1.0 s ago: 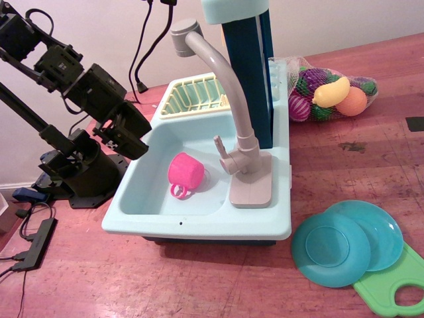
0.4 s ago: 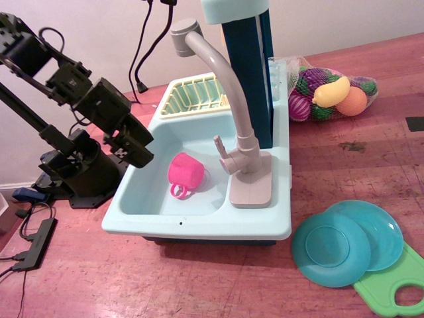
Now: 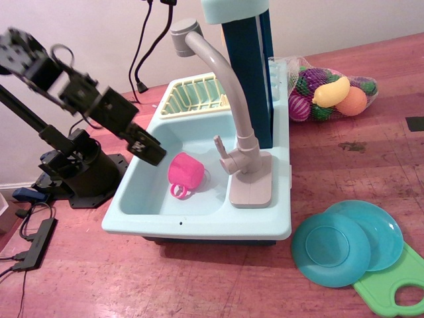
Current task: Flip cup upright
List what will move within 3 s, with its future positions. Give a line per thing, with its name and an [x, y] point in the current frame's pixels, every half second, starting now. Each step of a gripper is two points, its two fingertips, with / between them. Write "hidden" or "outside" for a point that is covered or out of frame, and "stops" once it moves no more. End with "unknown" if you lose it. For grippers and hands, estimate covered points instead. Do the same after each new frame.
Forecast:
black robot gripper: [162, 159]/[157, 147] [172, 163]/[167, 154] [184, 165]/[178, 157] [187, 167]/[182, 158] [191, 170]/[186, 158] [180, 179]/[177, 166] [172, 180]/[169, 166]

